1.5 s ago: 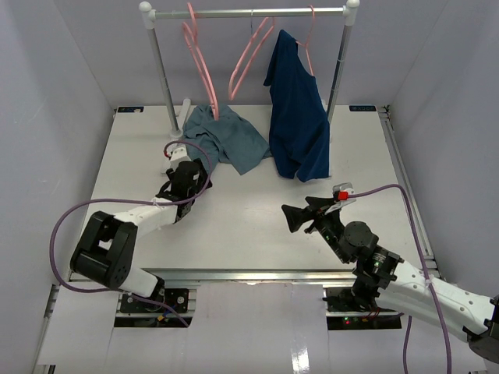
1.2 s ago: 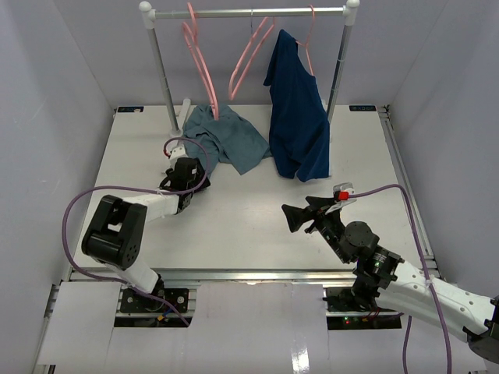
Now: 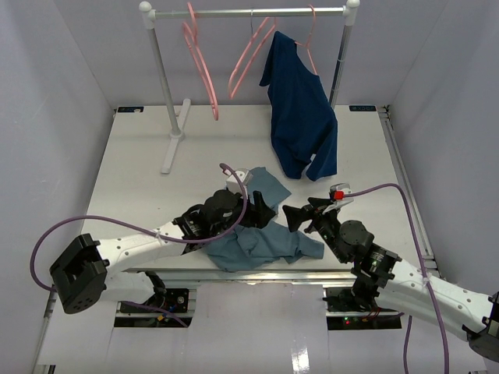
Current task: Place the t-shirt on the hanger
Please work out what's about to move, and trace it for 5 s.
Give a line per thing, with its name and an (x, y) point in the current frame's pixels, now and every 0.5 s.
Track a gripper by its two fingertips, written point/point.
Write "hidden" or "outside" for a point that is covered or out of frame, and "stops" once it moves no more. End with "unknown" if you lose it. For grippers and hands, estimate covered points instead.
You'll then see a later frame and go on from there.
grey-blue t-shirt: (255, 228) (253, 226) (252, 225) (252, 224) (252, 225) (252, 226) (252, 226) (252, 227) (252, 232) (251, 239) (260, 220)
robot's left gripper: (257, 208)/(274, 212) (225, 217)/(240, 218) (216, 236)/(228, 236) (220, 236)/(220, 236) (215, 228)/(219, 228) (239, 227)/(249, 230) (246, 232)/(257, 236) (250, 238)/(250, 238) (225, 216)/(225, 216) (214, 225)/(214, 225) (214, 225)/(214, 225)
robot's right gripper: (284, 205)/(308, 198) (259, 220)/(276, 208) (259, 250)/(269, 240) (252, 242)/(263, 233) (256, 233)/(267, 226) (273, 231)/(285, 225) (279, 230)/(293, 224) (279, 229)/(294, 224) (267, 218)/(282, 210) (248, 221)/(258, 208) (252, 217)/(254, 215)

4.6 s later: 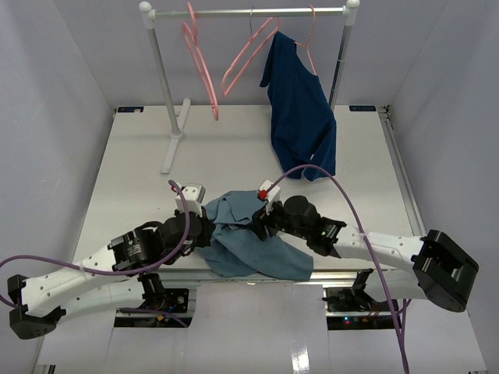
grey-blue t-shirt: (250, 240) (263, 213) (285, 165) (273, 183) (260, 208) (258, 213) stops
robot's left gripper: (213, 225)/(213, 225) (213, 223)/(213, 223) (204, 148)/(204, 148) (207, 162)/(207, 162) (215, 172)/(215, 172) stops
robot's right gripper: (247, 224)/(257, 211) (254, 210)/(254, 210) (271, 144)/(271, 144) (266, 182)/(266, 182) (259, 182)/(259, 181) (249, 194)/(256, 188) (258, 189)/(265, 186) (258, 199)/(264, 196) (265, 206)/(272, 203) (265, 213)/(277, 208) (277, 200)/(277, 200)

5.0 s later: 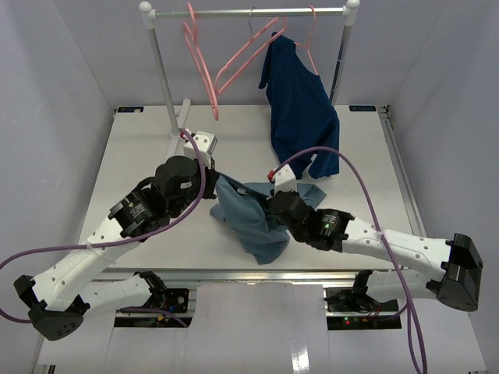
grey-blue t-shirt: (260, 214) (254, 193) (244, 211) (242, 216) (240, 217) (240, 217) (240, 217) (240, 217) (240, 217) (240, 216) (244, 215)
pink plastic hanger: (200, 64) (200, 64) (200, 64) (200, 64) (200, 64) (196, 62) (192, 58) (195, 53) (186, 60) (186, 97) (209, 152)
robot's left gripper: (217, 173)/(217, 173) (194, 144)/(194, 144) (207, 190)/(211, 191) (197, 146)/(225, 149) (199, 105)/(227, 105) (187, 104)/(207, 103) (188, 90)/(199, 90) (194, 89)/(194, 89) (186, 87)/(186, 87) (173, 116)/(173, 116) (197, 192)/(197, 192)
robot's right gripper: (277, 200)/(277, 200) (271, 158)/(271, 158) (278, 191)/(278, 191) (268, 203)/(268, 203) (269, 206)/(269, 206) (272, 207)/(272, 207) (272, 207)/(272, 207) (272, 208)/(272, 208) (272, 207)/(272, 207) (273, 206)/(273, 206) (275, 199)/(275, 199)

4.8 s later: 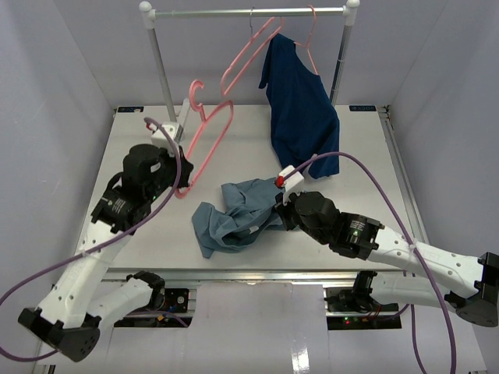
grey-blue t-shirt: (241, 216) (249, 213) (255, 211) (256, 211) (258, 210) (264, 208) (276, 205) (288, 204) (290, 205) (296, 205) (303, 210)
pink plastic hanger: (204, 139) (215, 173) (219, 192) (222, 197) (224, 197) (234, 192) (244, 188) (251, 188) (258, 187) (266, 187) (269, 191)
robot's left gripper: (190, 165)/(190, 165) (189, 209)/(189, 209) (185, 222)/(185, 222) (188, 226)/(188, 226) (191, 226)/(191, 226) (200, 220)/(200, 220) (208, 214)/(208, 214) (204, 212)/(204, 212) (210, 213)/(210, 213) (221, 209)/(221, 209) (227, 213)/(227, 213)
robot's right gripper: (275, 204)/(275, 204) (276, 186)/(276, 186) (283, 173)/(283, 173) (288, 171)/(288, 171) (288, 168)/(288, 168) (289, 164)/(289, 164) (287, 167)/(287, 167) (298, 159)/(298, 159) (293, 163)/(293, 163) (278, 175)/(278, 175) (264, 187)/(268, 182)

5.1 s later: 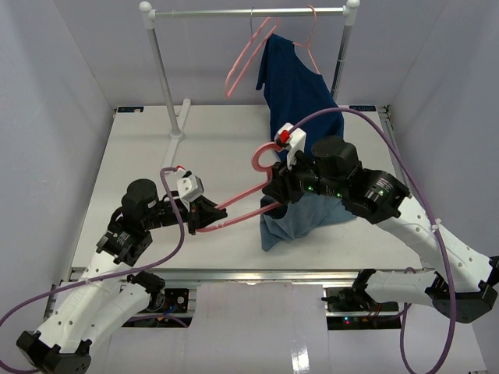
pink plastic hanger: (270, 192) (272, 194) (270, 192) (270, 193) (270, 194) (271, 195) (274, 196) (274, 197) (274, 201) stops
robot's left gripper: (227, 213)/(227, 213) (230, 217)/(230, 217) (230, 215)/(230, 215) (229, 216)/(229, 216) (229, 217)/(229, 217) (230, 218)/(230, 218) (231, 220)/(231, 220) (231, 220)/(231, 220) stops
robot's right gripper: (263, 189)/(269, 182) (270, 188)/(285, 170) (265, 184)/(279, 170) (266, 198)/(279, 176) (272, 203)/(285, 180) (274, 203)/(287, 181) (292, 176)/(309, 151) (320, 187)/(335, 155) (311, 205)/(321, 173) (305, 191)/(310, 172) (302, 195)/(304, 185)

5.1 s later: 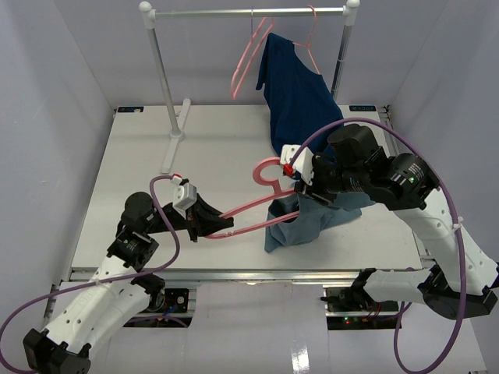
grey-blue t-shirt: (313, 212) (314, 214) (316, 217) (318, 220) (318, 218) (316, 216) (311, 217) (309, 219) (308, 220) (294, 215) (290, 212)
pink plastic hanger: (278, 201) (280, 199) (282, 199) (280, 192) (281, 183) (279, 175) (271, 175) (270, 175) (279, 181) (288, 187) (288, 188)
robot's left gripper: (234, 222)/(234, 222) (237, 221)/(237, 221) (238, 225)/(238, 225) (235, 189)/(239, 208) (212, 169)/(224, 172) (227, 199)/(235, 196) (254, 211)/(262, 209) (262, 212)/(268, 210) (246, 179)/(246, 179) (228, 171)/(228, 171) (220, 156)/(220, 156)
robot's right gripper: (299, 195)/(301, 183) (286, 194)/(288, 181) (283, 201)/(284, 194) (282, 197)/(282, 194) (288, 184)/(289, 182) (283, 177)/(285, 175) (274, 178)/(275, 176) (271, 180)/(272, 178) (286, 185)/(287, 183) (293, 188)/(294, 186) (294, 189)/(295, 187)

